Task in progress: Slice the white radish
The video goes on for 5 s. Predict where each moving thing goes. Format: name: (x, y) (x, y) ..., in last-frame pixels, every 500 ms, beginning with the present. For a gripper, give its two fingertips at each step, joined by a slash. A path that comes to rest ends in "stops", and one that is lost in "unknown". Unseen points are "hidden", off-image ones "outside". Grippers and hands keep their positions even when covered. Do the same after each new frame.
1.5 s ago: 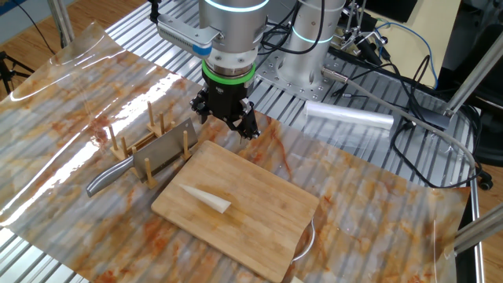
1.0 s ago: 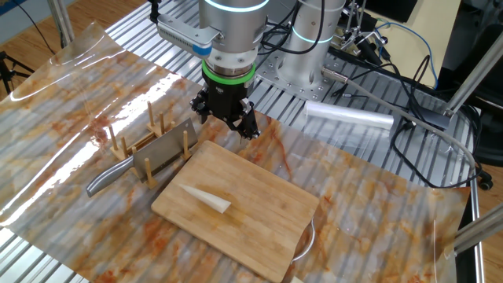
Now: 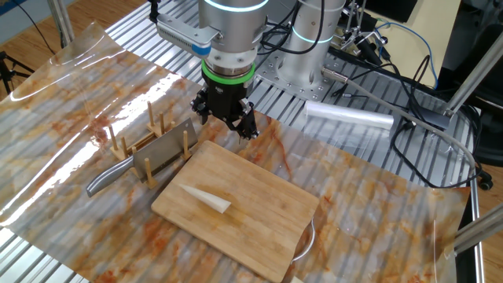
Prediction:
gripper: (242, 142)/(206, 123) (233, 141)/(215, 130) (222, 136)/(220, 135) (208, 136)/(208, 136) (193, 142)/(187, 138) (178, 143)/(172, 139) (165, 141)/(158, 137) (155, 147)/(149, 143) (147, 153)/(140, 148) (146, 148)/(140, 144) (150, 149)/(144, 145)

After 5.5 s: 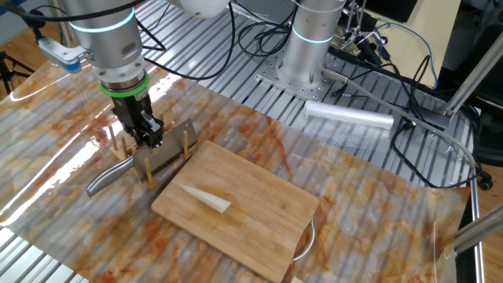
gripper: (152, 150)/(143, 144) (159, 152)/(147, 144) (162, 155)/(151, 148) (163, 158)/(152, 151) (160, 162)/(149, 155) (161, 163)/(151, 157) (162, 165)/(152, 158) (161, 164)/(154, 160) (157, 164)/(155, 163) (154, 162)/(154, 161) (151, 154)/(151, 153)

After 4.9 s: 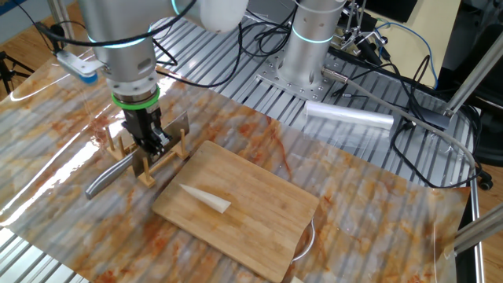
steel cleaver: (147, 153) (142, 139) (158, 142) (185, 152) (221, 163) (240, 178) (244, 192) stops
gripper: (153, 158)/(153, 158) (149, 145)/(149, 145) (152, 134)/(151, 134) (184, 145)/(184, 145) (226, 162)/(225, 161) (249, 179)/(249, 179) (252, 192)/(251, 192) (251, 197)/(250, 197) stops

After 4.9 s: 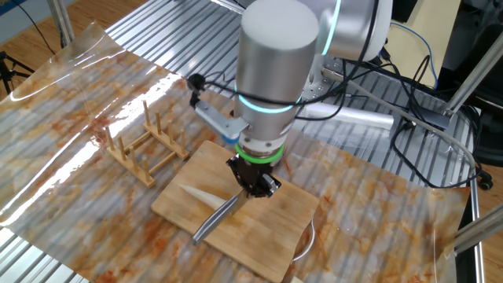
steel cleaver: (242, 195) (244, 196) (239, 205) (237, 211) (236, 211) (234, 211) (232, 201) (230, 193) (225, 191) stops
gripper: (251, 197)/(250, 197) (250, 198)/(250, 198) (243, 209)/(243, 209) (243, 211)/(243, 210) (243, 211)/(243, 210) (243, 210)/(242, 210) (242, 197)/(242, 197) (237, 194)/(237, 193) (231, 194)/(230, 194) stops

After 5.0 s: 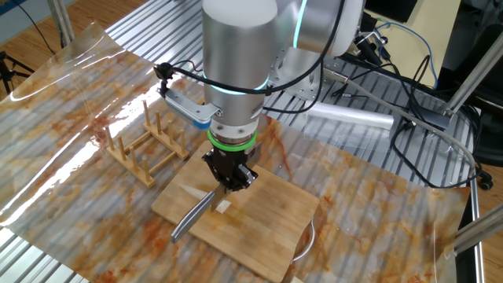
steel cleaver: (222, 189) (223, 193) (224, 196) (224, 196) (224, 196) (224, 197) (224, 199) (224, 198) (225, 198) (226, 198) (227, 202)
gripper: (229, 192)/(228, 192) (230, 196)/(230, 195) (231, 200)/(230, 199) (231, 199)/(230, 199) (231, 200)/(230, 200) (230, 201)/(230, 200) (231, 202)/(230, 202) (231, 202)/(231, 201) (232, 202)/(232, 201) stops

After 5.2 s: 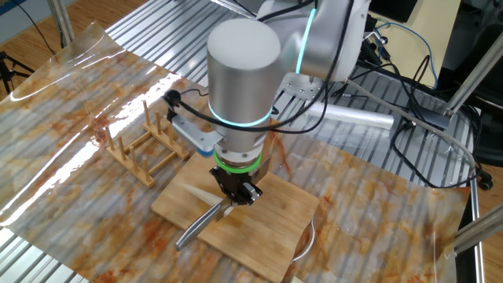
steel cleaver: (228, 203) (230, 198) (231, 197) (230, 193) (222, 187) (220, 189) (221, 189) (221, 193) stops
gripper: (235, 204)/(235, 203) (238, 199)/(238, 199) (239, 199)/(239, 198) (237, 195)/(237, 194) (230, 189)/(229, 188) (228, 189)/(228, 189) (228, 192)/(228, 191) (228, 195)/(228, 195) stops

